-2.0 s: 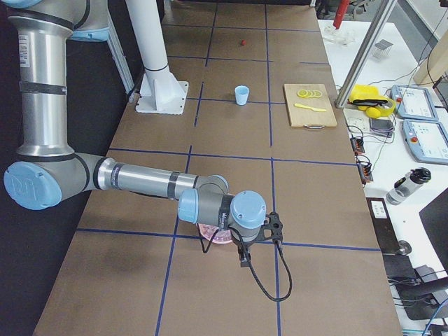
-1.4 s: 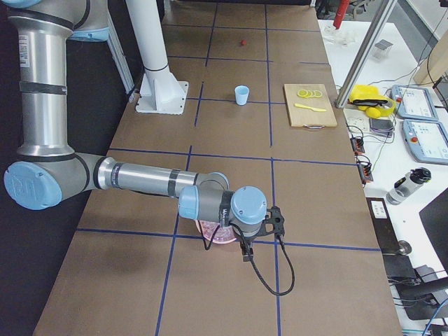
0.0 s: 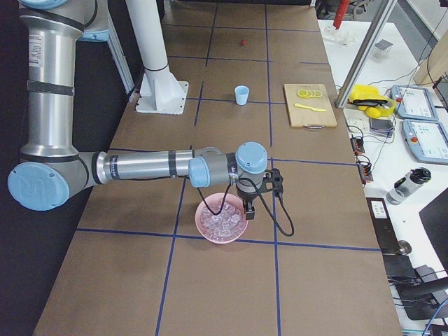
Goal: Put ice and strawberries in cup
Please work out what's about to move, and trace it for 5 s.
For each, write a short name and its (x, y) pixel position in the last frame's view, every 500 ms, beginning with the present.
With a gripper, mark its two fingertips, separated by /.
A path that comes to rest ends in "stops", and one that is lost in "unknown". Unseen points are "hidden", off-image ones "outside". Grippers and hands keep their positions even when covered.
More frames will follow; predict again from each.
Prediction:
clear ice cube: (237, 220) (237, 220) (237, 220) (237, 220) (237, 220) (237, 220) (237, 220) (244, 201) (253, 175) (254, 133) (252, 98)
robot's right gripper: (245, 192)/(248, 215) (240, 203)/(242, 224) (236, 206)/(238, 224) (235, 209)/(237, 224) (233, 211)/(235, 225) (233, 212)/(235, 225) (234, 215)/(235, 221) (237, 207)/(238, 211) (248, 175)/(249, 179) (256, 129)/(256, 132) (250, 94)/(250, 97)

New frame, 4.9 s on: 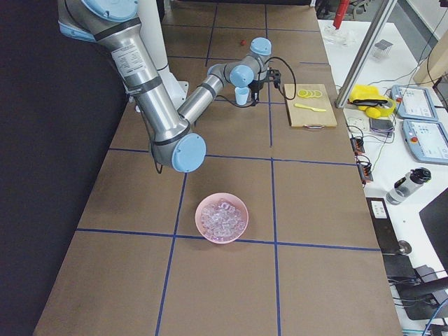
clear ice cube: (255, 103) (244, 86) (242, 86) (242, 89) (242, 91) hidden hidden hidden hidden hidden hidden
robot's right gripper: (252, 101)/(253, 104) (244, 84)/(244, 87) (241, 83)/(241, 86) (241, 86)/(241, 88) (241, 83)/(241, 91) (242, 79)/(242, 91) (247, 76)/(247, 88) (253, 95)/(255, 107) (250, 126)/(256, 139) (239, 166)/(248, 182) (234, 191)/(245, 208)

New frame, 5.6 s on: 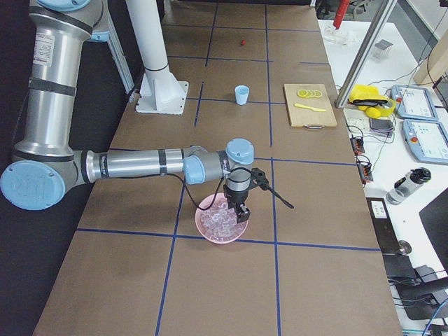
clear ice cube: (228, 225) (228, 225) (228, 225) (228, 225) (228, 225) (228, 225) (228, 225) (228, 225) (230, 221) (237, 200) (262, 136)
robot's right gripper: (231, 209)/(239, 222) (228, 215)/(236, 227) (225, 216)/(233, 228) (222, 218)/(229, 230) (221, 219)/(228, 231) (220, 220)/(228, 232) (221, 221)/(228, 231) (222, 223)/(226, 230) (224, 221)/(226, 225) (236, 189)/(239, 193) (255, 139)/(257, 143)

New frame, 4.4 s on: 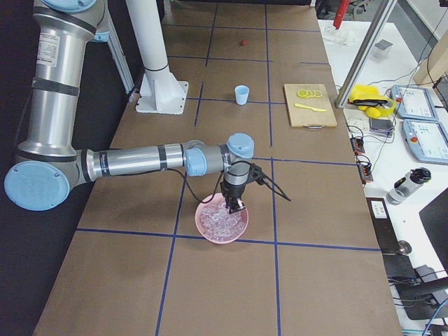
clear ice cube: (234, 209) (258, 146) (258, 119) (253, 100) (249, 90) (245, 89) (242, 88) (242, 89) hidden hidden hidden
robot's right gripper: (233, 196)/(236, 200) (254, 146)/(256, 150) (254, 103)/(254, 107) (249, 89)/(249, 92) (245, 87)/(245, 90) (242, 86)/(242, 89) (241, 85)/(241, 88) (241, 83)/(241, 89) (241, 81)/(241, 89) (242, 77)/(242, 88) (246, 79)/(245, 91)

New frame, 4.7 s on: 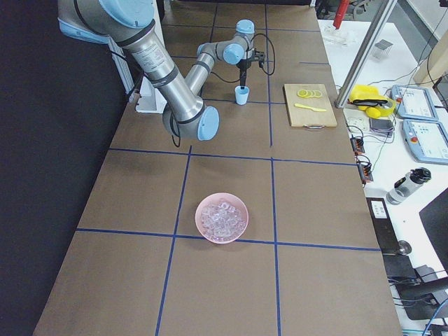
robot's right gripper: (243, 77)/(242, 88) (246, 86)/(247, 98) (242, 115)/(247, 130) (228, 155)/(236, 173) (216, 184)/(227, 203) (213, 198)/(223, 217) (213, 202)/(221, 218) (212, 204)/(220, 219) (211, 207)/(219, 222) (210, 210)/(216, 223) (209, 212)/(215, 224)

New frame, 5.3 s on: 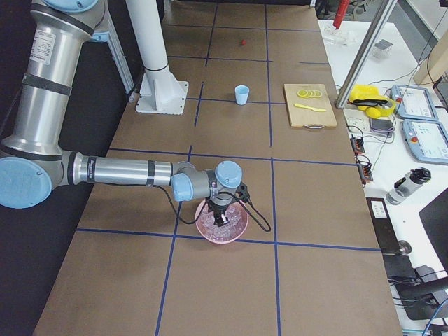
clear ice cube: (220, 222) (220, 221) (221, 221) (223, 217) (237, 190) (250, 163) (255, 133) (253, 99) (249, 92) (246, 89) (244, 88)
robot's right gripper: (210, 211)/(216, 223) (212, 211)/(217, 222) (212, 212)/(217, 221) (214, 213)/(216, 218) (222, 198)/(225, 203) (245, 166)/(247, 170) (257, 123)/(258, 127) (253, 95)/(253, 98) (250, 86)/(250, 89) (246, 87)/(246, 89) (245, 86)/(244, 89)

